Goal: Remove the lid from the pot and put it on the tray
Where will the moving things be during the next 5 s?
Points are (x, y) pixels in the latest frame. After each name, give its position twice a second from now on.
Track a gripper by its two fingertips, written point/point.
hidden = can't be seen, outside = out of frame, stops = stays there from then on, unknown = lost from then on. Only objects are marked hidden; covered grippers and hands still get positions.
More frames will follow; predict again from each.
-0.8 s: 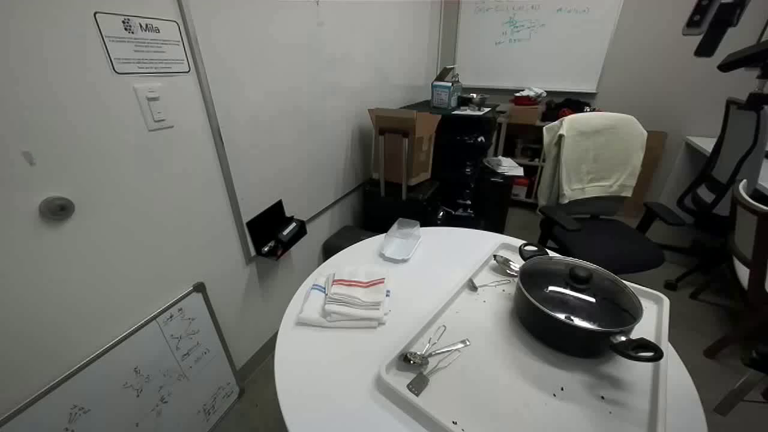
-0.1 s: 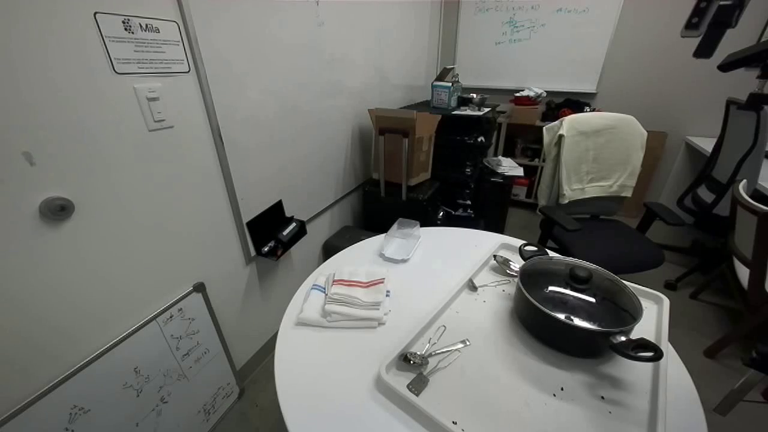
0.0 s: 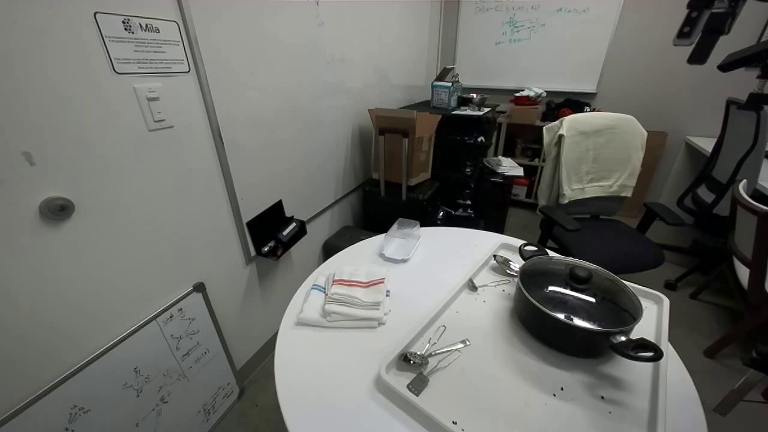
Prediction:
glass lid with black knob: (580, 292) (580, 292) (580, 292) (580, 292) (580, 292) (580, 292) (580, 292) (579, 291) (580, 286) (583, 276) (571, 287)
gripper: (694, 66)/(680, 50) (643, 119)/(619, 117) (619, 172)/(592, 180) (604, 212)/(580, 224) (593, 239)/(569, 252) (591, 257)/(567, 271) (594, 267)/(571, 282) (586, 274)/(573, 282) (587, 273)/(574, 281) (592, 258)/(579, 266) (581, 261)/(569, 271)

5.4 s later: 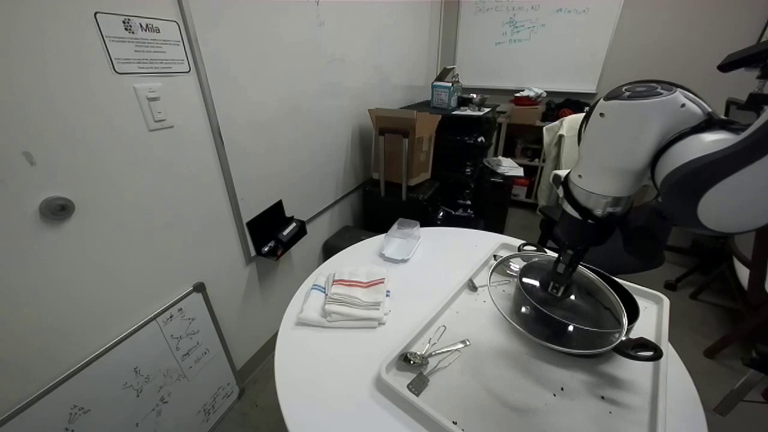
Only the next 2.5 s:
glass lid with black knob: (558, 300) (532, 334) (521, 356) (517, 378) (522, 391) (528, 396)
gripper: (562, 277)/(553, 291) (537, 307)/(530, 325) (524, 328)/(517, 347) (519, 350)/(512, 370) (527, 364)/(520, 384) (530, 366)/(524, 386)

